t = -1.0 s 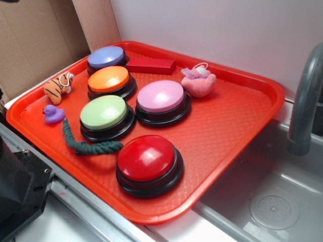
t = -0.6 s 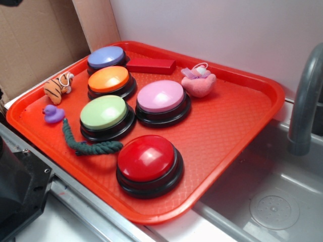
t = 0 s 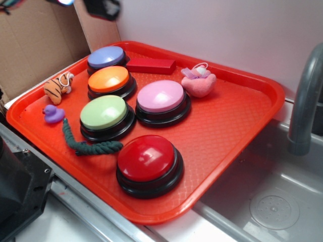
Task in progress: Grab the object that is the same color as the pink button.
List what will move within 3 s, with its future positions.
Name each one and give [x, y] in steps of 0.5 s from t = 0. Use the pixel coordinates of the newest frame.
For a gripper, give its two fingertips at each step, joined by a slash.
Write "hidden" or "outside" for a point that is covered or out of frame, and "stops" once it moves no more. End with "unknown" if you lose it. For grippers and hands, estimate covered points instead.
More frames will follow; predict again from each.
pink plush toy: [199, 83] [199, 83] [199, 83] [200, 84] [200, 84] [198, 84] [178, 59]
robot's right gripper: [66, 7]/[101, 16] [145, 35]/[183, 48] [185, 71]/[222, 85] [201, 83]/[235, 96] [206, 87]/[225, 94] [205, 87]/[217, 92] [186, 58]/[196, 61]

